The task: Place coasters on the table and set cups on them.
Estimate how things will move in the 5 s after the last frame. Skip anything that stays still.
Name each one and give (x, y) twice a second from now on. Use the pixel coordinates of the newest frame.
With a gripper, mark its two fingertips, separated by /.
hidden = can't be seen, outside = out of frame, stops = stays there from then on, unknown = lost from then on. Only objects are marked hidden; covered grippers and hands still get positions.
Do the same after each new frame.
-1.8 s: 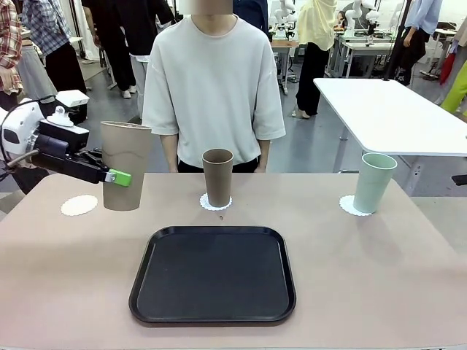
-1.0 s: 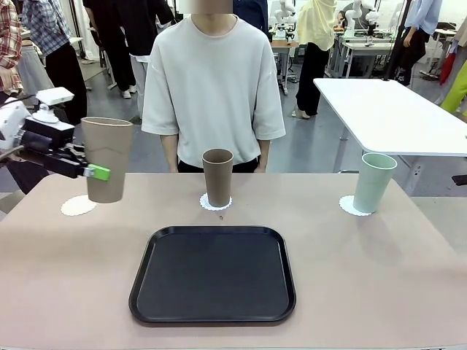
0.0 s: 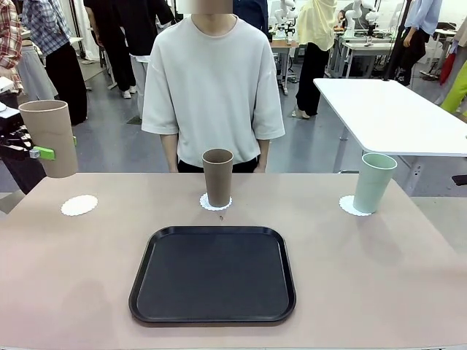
brown cup: (53, 139) (53, 139) (41, 145) (47, 157) (55, 166) (63, 174) (64, 174) (64, 175) (65, 176) (66, 180) (67, 182)
robot's left gripper: (56, 156)/(76, 143) (56, 157)/(76, 144) (49, 161)/(63, 147) (53, 172)/(65, 158) (63, 181)/(73, 167) (72, 188)/(82, 173) (73, 190)/(83, 175) (73, 191)/(83, 176) (73, 191)/(83, 176) (74, 194)/(84, 179) (75, 197)/(85, 182)

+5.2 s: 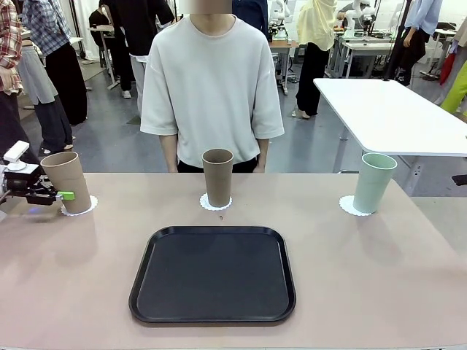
robot's left gripper: (76, 197)/(86, 182) (73, 199)/(85, 182) (72, 201)/(85, 184) (69, 201)/(83, 184) (62, 201)/(77, 185) (54, 200)/(69, 184) (38, 198)/(54, 181) (14, 192)/(36, 172) (12, 194)/(40, 170) (51, 177)/(53, 152) (53, 180)/(47, 155)

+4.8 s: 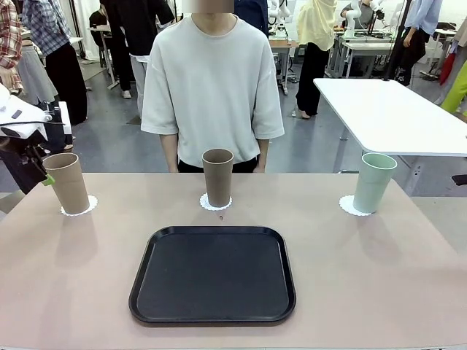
robot's left gripper: (51, 183)/(45, 157) (50, 183)/(43, 160) (27, 191)/(19, 173) (28, 189)/(20, 171) (28, 189)/(19, 171) (31, 189)/(22, 172) (37, 167)/(37, 176) outside outside stops

